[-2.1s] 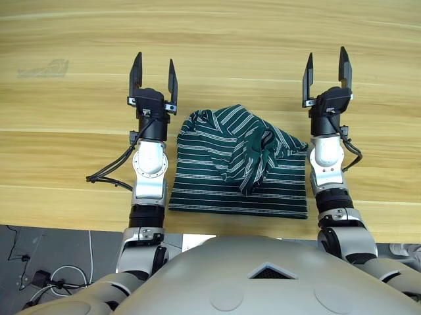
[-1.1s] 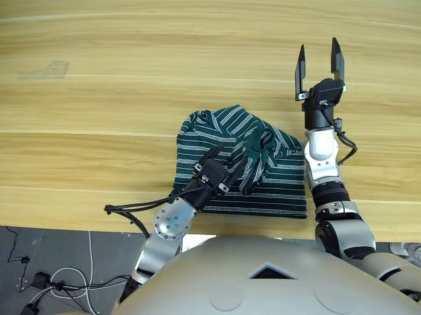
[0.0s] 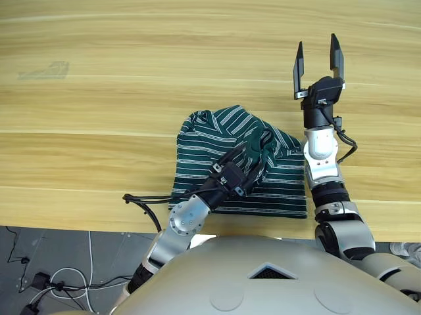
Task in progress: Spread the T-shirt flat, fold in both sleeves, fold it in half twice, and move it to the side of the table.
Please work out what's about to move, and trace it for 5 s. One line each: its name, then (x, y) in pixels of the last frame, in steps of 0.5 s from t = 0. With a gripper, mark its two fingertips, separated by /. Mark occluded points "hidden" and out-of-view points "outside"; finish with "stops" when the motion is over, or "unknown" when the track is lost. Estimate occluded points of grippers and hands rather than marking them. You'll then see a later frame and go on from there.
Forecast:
left gripper: (246, 142)/(262, 160) (244, 141)/(258, 157) (245, 144)/(254, 153) (246, 147)/(249, 149) (243, 143)/(247, 147) (239, 142)/(250, 150) (236, 142)/(256, 158) (235, 141)/(257, 158) (235, 140)/(253, 156) (236, 139)/(240, 142) (224, 120)/(227, 123)
right gripper: (301, 41)/(333, 33) (301, 41)/(333, 33) (300, 41)/(333, 33) (300, 42)/(333, 34) (299, 42)/(332, 34) (299, 42)/(332, 34) (299, 42)/(332, 34) (299, 42)/(331, 34) (299, 42)/(331, 34) (303, 43)/(336, 35) (304, 68)/(337, 59)

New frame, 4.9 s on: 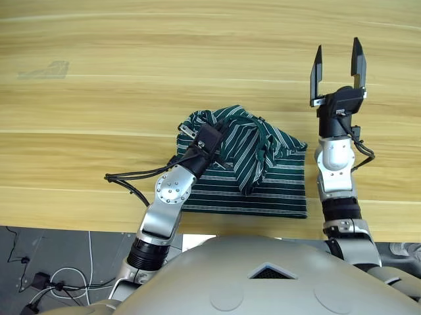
green striped T-shirt: (238, 166) (237, 166) (237, 165) (237, 165) (236, 163) (236, 162) (236, 163) (239, 104) (242, 31) (230, 47) (228, 98)
left gripper: (224, 120)/(228, 123) (224, 121)/(227, 124) (214, 114)/(218, 117) (212, 112)/(216, 115) (209, 100)/(212, 103) (206, 98)/(210, 100) (206, 100)/(210, 102) outside outside (205, 95)/(207, 98) (209, 156)/(209, 159)
right gripper: (320, 45)/(356, 37) (238, 161)/(260, 144) (236, 164)/(255, 145) (239, 161)/(259, 140) (239, 158)/(259, 139) (246, 160)/(260, 147) (252, 156)/(257, 151) outside outside (263, 70)/(265, 64) (253, 167)/(253, 162)

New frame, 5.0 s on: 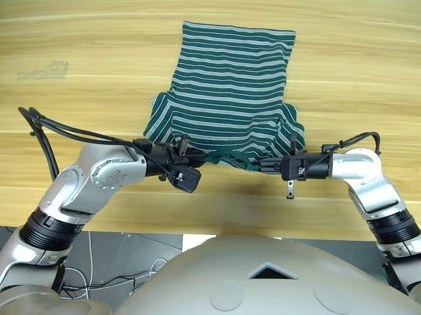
green striped T-shirt: (228, 98) (229, 108) (231, 109) (233, 109) (245, 109) (246, 113) (243, 126) (242, 127) (239, 126) (231, 120) (224, 121)
left gripper: (209, 156)/(209, 159) (217, 169)/(207, 194) (193, 140)/(192, 166) (169, 110)/(177, 139) (159, 98)/(170, 127) (172, 97)/(181, 128) (174, 89)/(184, 122) (170, 76)/(185, 111) (227, 32)/(228, 71) (213, 55)/(216, 86) (197, 58)/(203, 88)
right gripper: (253, 167)/(253, 162) (261, 179)/(262, 159) (278, 162)/(285, 133) (296, 145)/(308, 108) (322, 142)/(333, 102) (315, 152)/(323, 113) (299, 182)/(306, 140) (291, 164)/(303, 119) (292, 82)/(334, 26) (295, 68)/(344, 16) (290, 76)/(337, 27)

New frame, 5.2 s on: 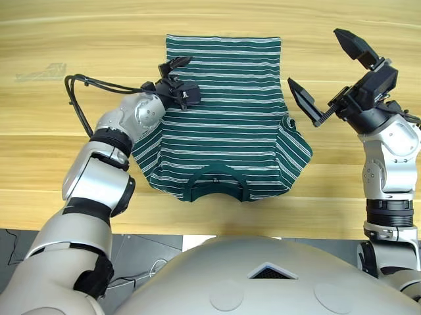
left gripper: (192, 58)/(199, 89) (158, 62)/(178, 85) (138, 111)/(158, 116) (121, 152)/(140, 142) (126, 146)/(143, 137) (132, 140)/(145, 133) (138, 133)/(145, 130) (154, 132)/(157, 131) (180, 139)/(184, 139) (186, 137)/(196, 139) (165, 118)/(181, 121)
right gripper: (288, 78)/(334, 30) (293, 70)/(343, 27) (301, 64)/(354, 24) (307, 59)/(363, 22) (303, 60)/(359, 24) (300, 64)/(354, 27) (296, 69)/(350, 32) (293, 74)/(344, 38) (290, 79)/(339, 44) (294, 89)/(340, 56) (304, 118)/(340, 93)

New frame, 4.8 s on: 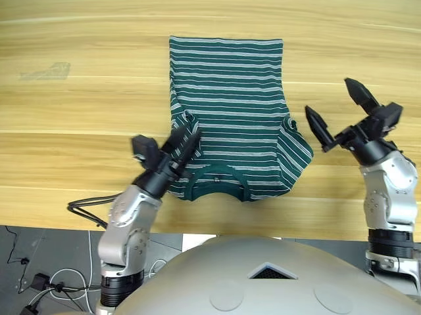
left gripper: (184, 125)/(201, 130) (128, 104)/(142, 102) (99, 93)/(111, 88) (109, 99)/(121, 94) (117, 105)/(129, 101) (127, 108)/(140, 105) (137, 111)/(150, 109) (143, 113)/(157, 112) (145, 111)/(158, 110) stops
right gripper: (306, 106)/(345, 79) (301, 141)/(329, 120) (297, 162)/(316, 148) (297, 161)/(307, 154) (293, 158)/(297, 154) (280, 156)/(285, 151) (267, 153)/(273, 148) (264, 148)/(275, 137) (275, 137)/(298, 115) (287, 109)/(323, 87) (272, 112)/(308, 87)

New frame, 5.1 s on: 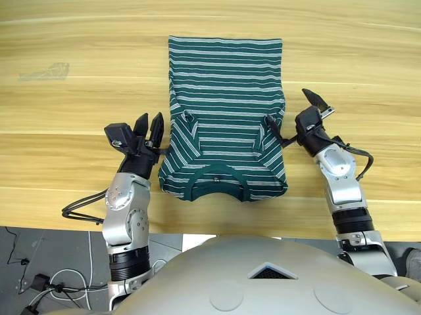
left gripper: (147, 113)/(160, 112) (145, 112)/(159, 112) (146, 116)/(155, 119) (146, 119)/(151, 127) (152, 131)/(152, 141) (169, 168)/(164, 175) (152, 162)/(148, 169) (163, 171)/(159, 178) (169, 169)/(165, 177) (172, 172)/(168, 176) (171, 169)/(168, 173)
right gripper: (267, 115)/(303, 89) (261, 121)/(293, 97) (279, 124)/(313, 93) (298, 127)/(333, 89) (309, 142)/(338, 103) (290, 193)/(294, 167) (286, 189)/(291, 156) (285, 187)/(287, 155) (283, 185)/(282, 153) (279, 182)/(277, 151) (279, 182)/(276, 159)

